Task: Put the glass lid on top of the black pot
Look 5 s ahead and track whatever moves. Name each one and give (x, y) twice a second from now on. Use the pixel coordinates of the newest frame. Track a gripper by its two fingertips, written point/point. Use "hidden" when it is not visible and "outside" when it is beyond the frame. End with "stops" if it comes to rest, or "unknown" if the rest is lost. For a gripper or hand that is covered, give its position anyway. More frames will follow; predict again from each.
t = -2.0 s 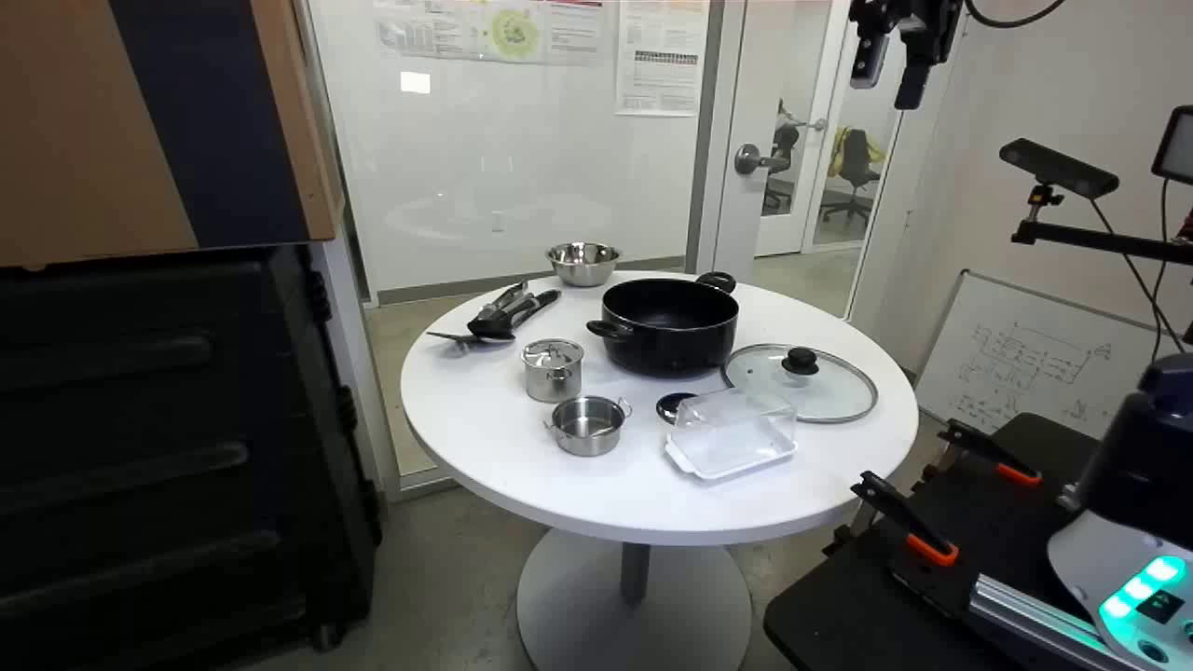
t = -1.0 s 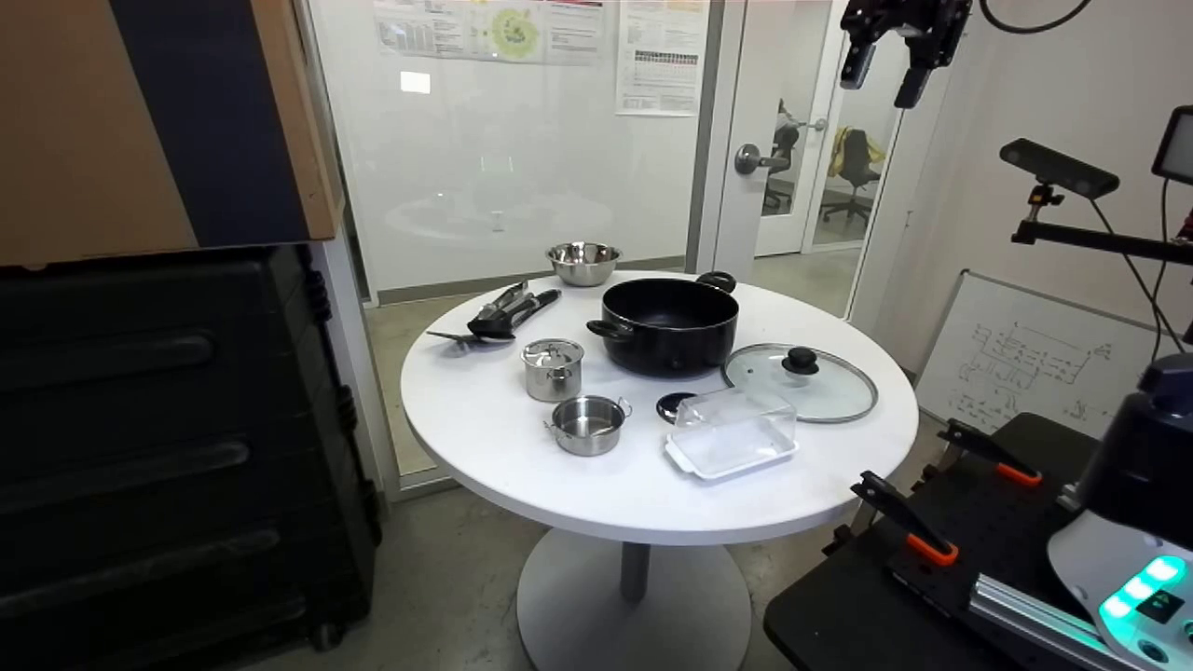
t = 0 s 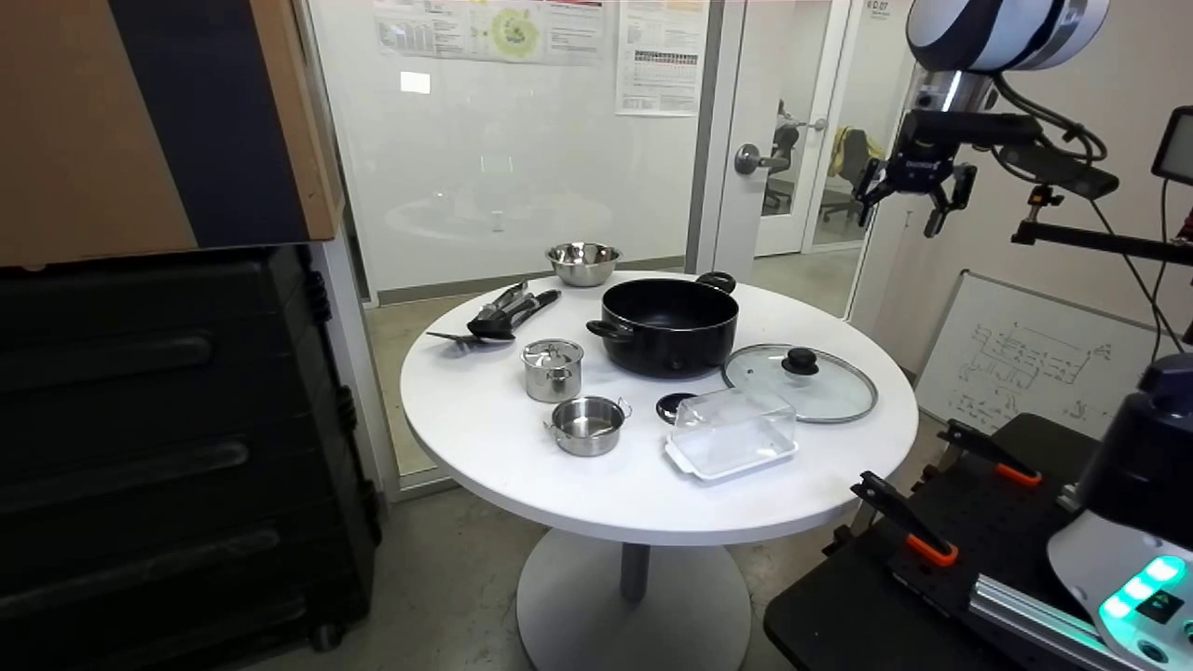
gripper: (926, 234)/(866, 229) (890, 268)/(831, 267) (878, 262)/(820, 262) (873, 302)/(816, 306) (872, 345)/(817, 351) (855, 345)/(802, 351) (846, 346)/(794, 353) (837, 353)/(786, 360) (823, 360)/(792, 364) (821, 358)/(794, 362) (830, 343)/(802, 346)

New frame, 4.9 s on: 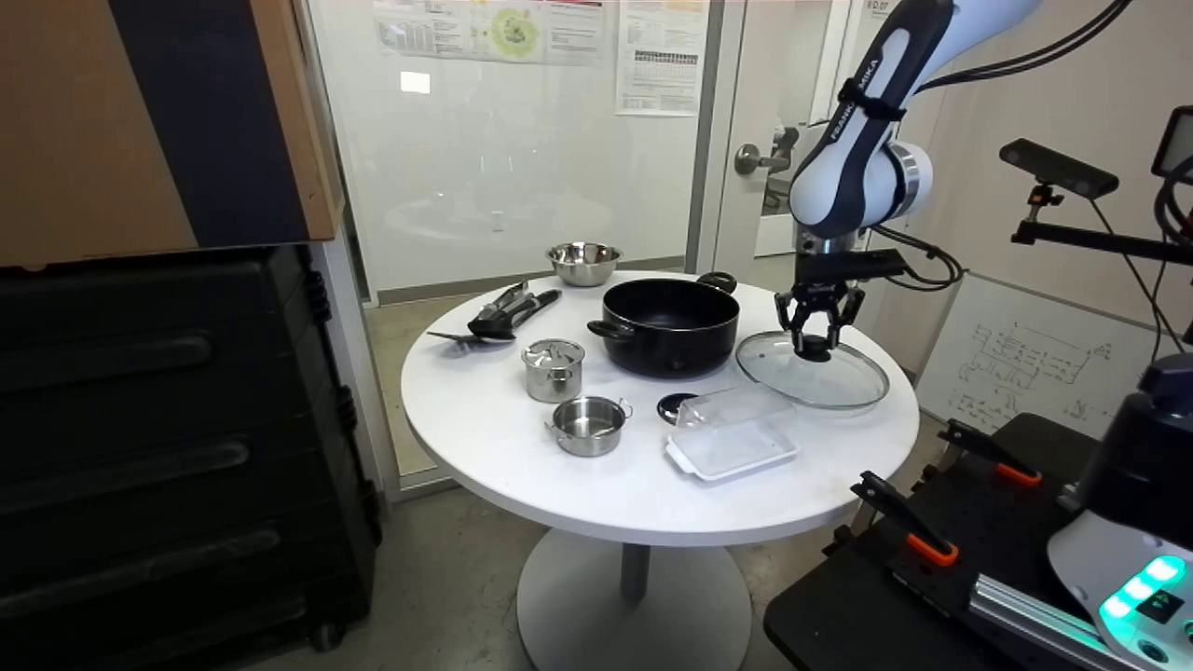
glass lid with black knob: (813, 369) (827, 327) (825, 292) (780, 262) (729, 257) (698, 264) (684, 277) (679, 286) (675, 295) stops
gripper: (828, 348)/(800, 351) (847, 308)/(818, 308) (848, 271)/(818, 271) (798, 241)/(769, 242) (747, 236)/(720, 238) (713, 243)/(686, 246) (700, 258)/(674, 263) (694, 264)/(668, 269) (688, 272)/(662, 278) stops

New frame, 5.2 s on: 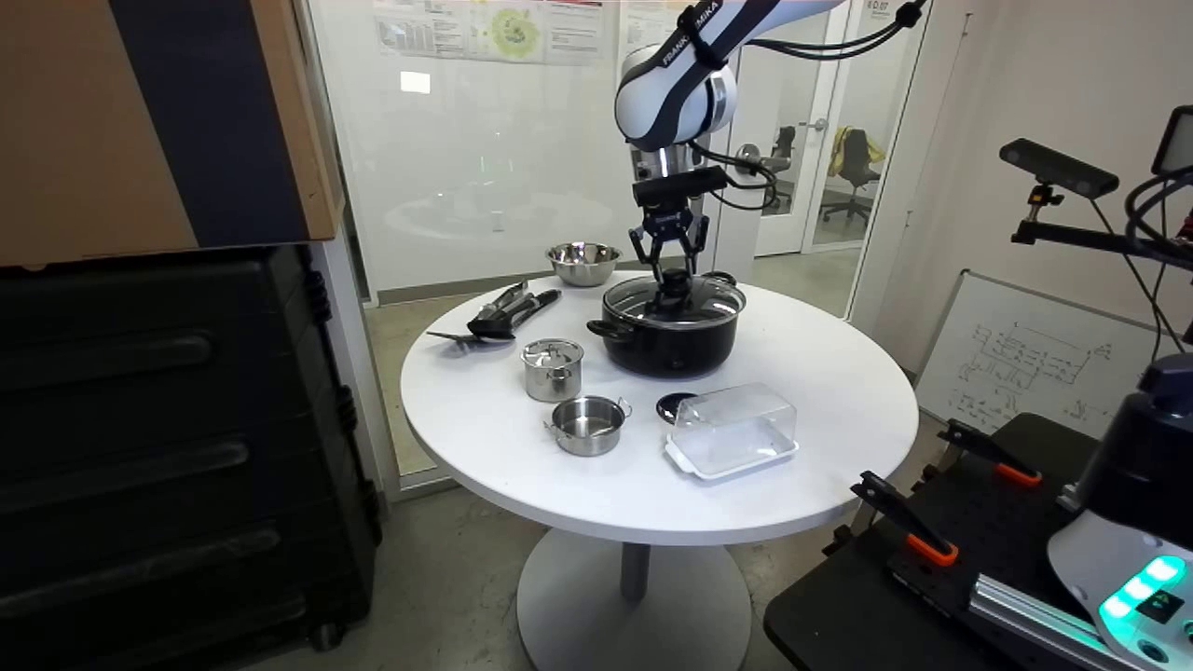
glass lid with black knob: (673, 298) (671, 298) (669, 298) (669, 298) (669, 298) (669, 300) (669, 300) (657, 297) (651, 296) stops
black pot: (667, 324) (665, 324) (664, 324) (664, 324) (663, 324) (662, 324) (662, 324) (651, 321) stops
gripper: (690, 278)/(665, 283) (687, 278)/(662, 284) (690, 271)/(653, 279) (694, 263)/(646, 272) (694, 274)/(649, 283) (685, 281)/(659, 286) (685, 280)/(659, 285) (673, 278)/(647, 282) (665, 276)/(640, 279) stops

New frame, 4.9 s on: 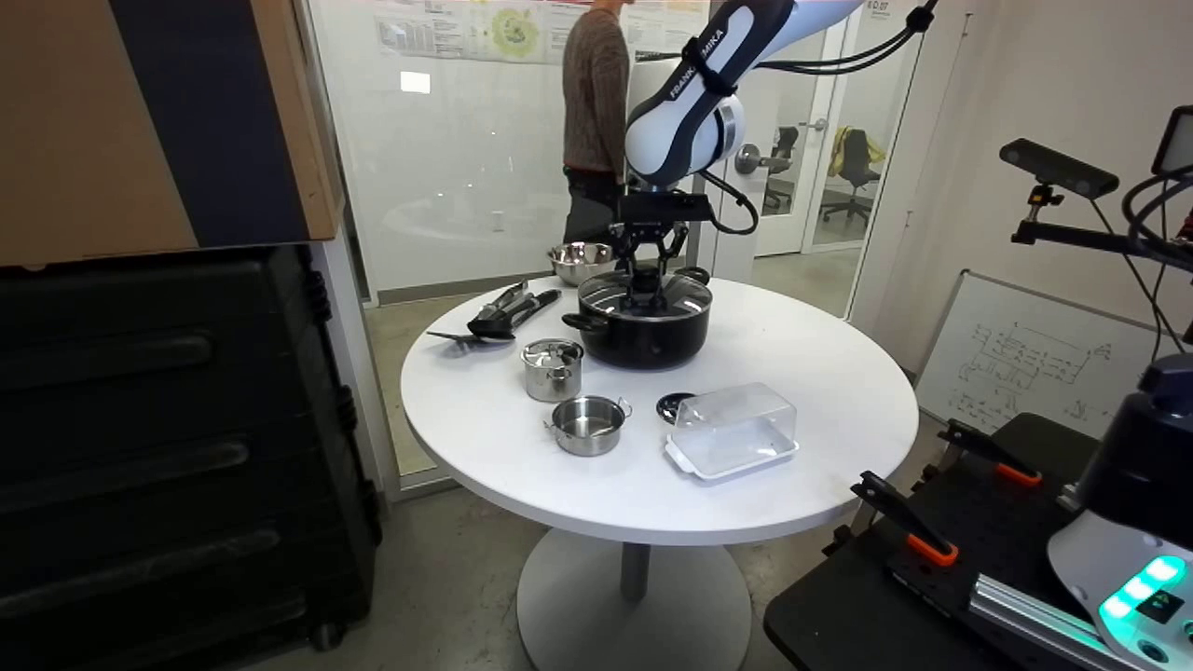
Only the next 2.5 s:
glass lid with black knob: (645, 295) (651, 295) (662, 300) (674, 305) stops
black pot: (641, 319) (647, 320) (659, 324) (672, 330) stops
gripper: (658, 277)/(633, 277) (663, 277)/(637, 278) (675, 282)/(649, 282) (687, 287)/(661, 287) (701, 287)/(661, 288) (712, 263)/(662, 262)

